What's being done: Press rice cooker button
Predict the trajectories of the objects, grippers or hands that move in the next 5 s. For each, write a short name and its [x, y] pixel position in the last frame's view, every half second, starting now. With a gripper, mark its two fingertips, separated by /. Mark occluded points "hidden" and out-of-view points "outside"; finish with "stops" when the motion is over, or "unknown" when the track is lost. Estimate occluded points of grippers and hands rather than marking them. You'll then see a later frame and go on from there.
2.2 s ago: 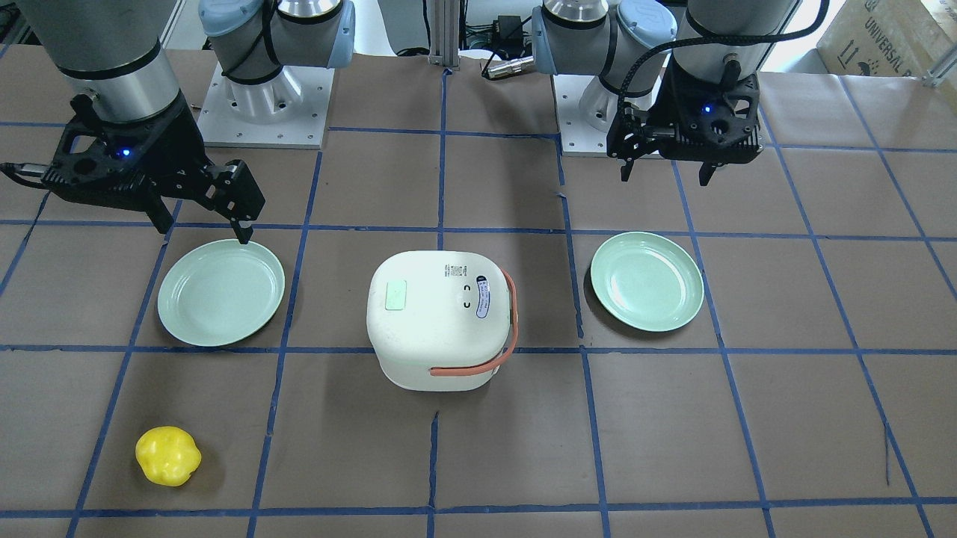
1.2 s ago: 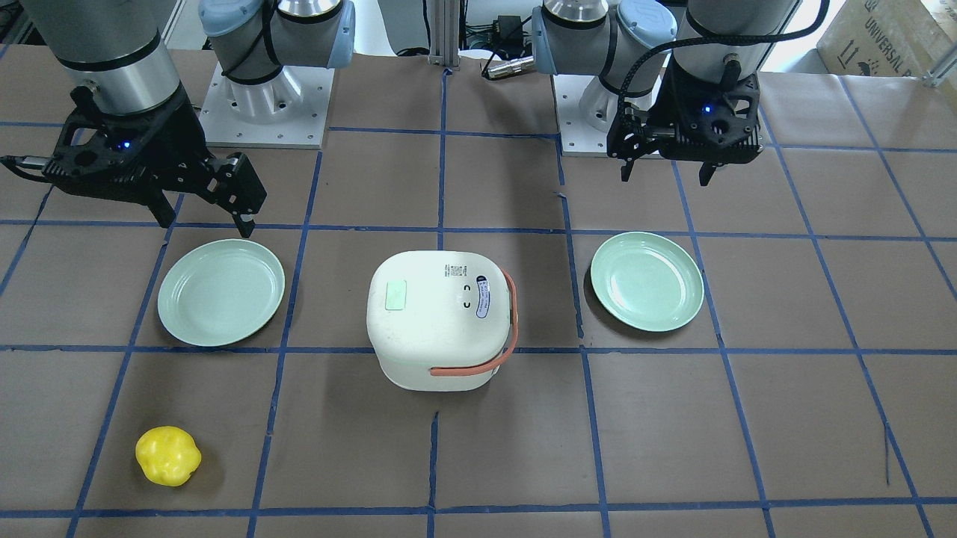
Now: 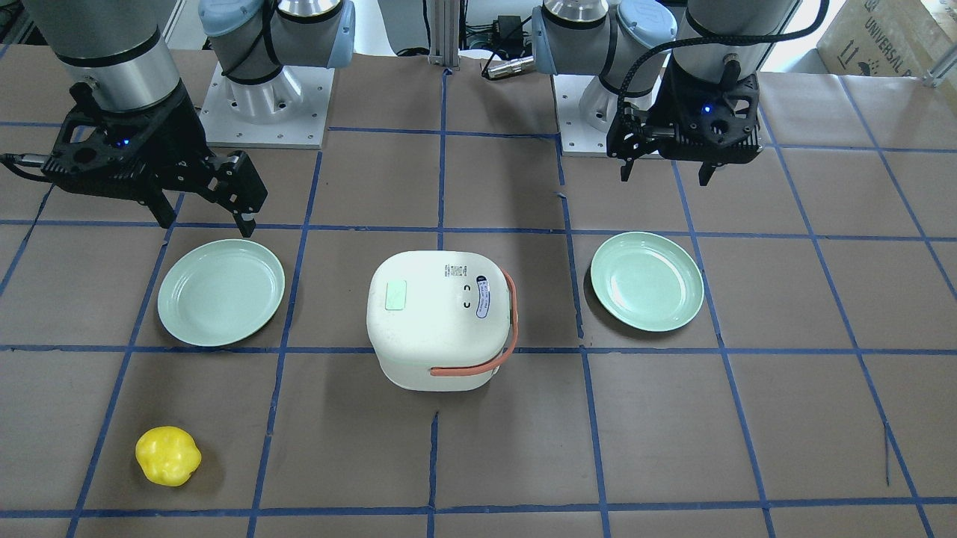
robot's right gripper: [247, 233]/[173, 224] [244, 232]/[170, 225] [236, 234]/[175, 229] [237, 237]/[218, 235] [299, 255]/[299, 255] [340, 280]/[340, 280] [372, 299]/[372, 299] [384, 303]/[383, 303] [391, 299]/[391, 299] [398, 294]/[397, 294] [398, 294]/[397, 294]

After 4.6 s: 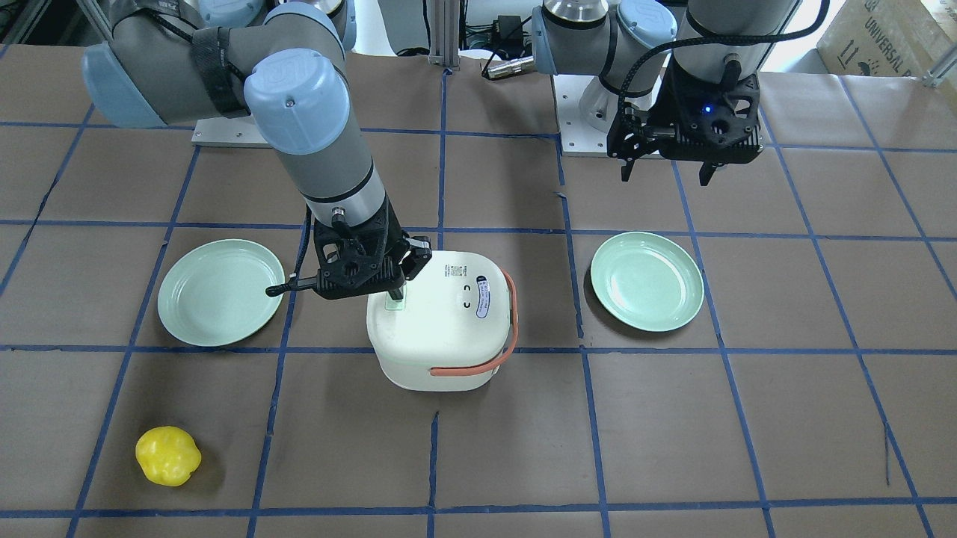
white rice cooker lid: [438, 303] [438, 303] [438, 304] [439, 303] [443, 294] [456, 284] [492, 274] [505, 271] stops
robot's right gripper: [398, 294]/[397, 294] [398, 294]/[398, 294] [398, 295]/[398, 295] [398, 302]/[398, 302] [389, 280]/[388, 280] [354, 258]/[346, 259] [310, 261]/[250, 264] [286, 262]/[204, 262] [271, 262]/[188, 261] [245, 248]/[163, 245] [246, 241]/[167, 237]

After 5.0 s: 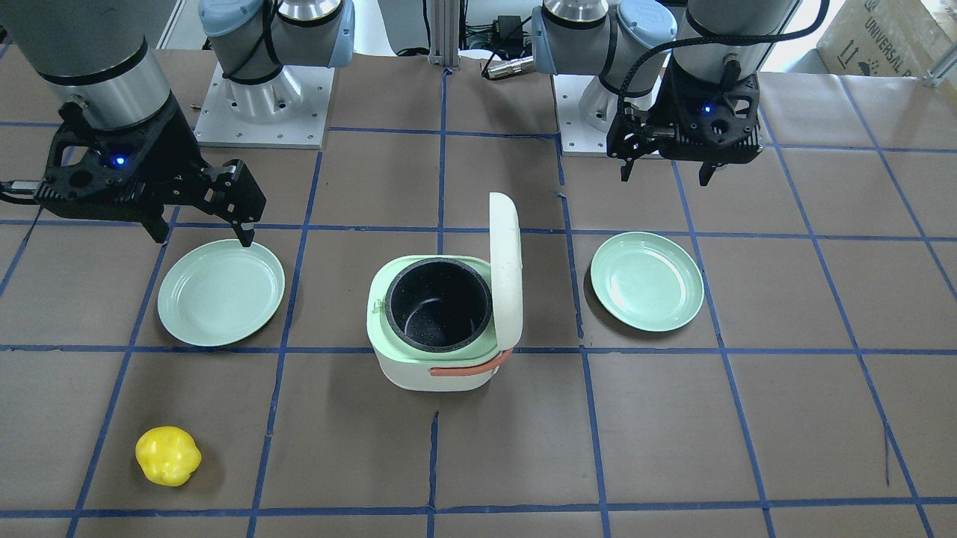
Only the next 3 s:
robot's right gripper: [246, 241]/[167, 237] [249, 241]/[170, 237] [267, 237]/[193, 235] [266, 227]/[192, 226] [259, 226]/[182, 225] stops

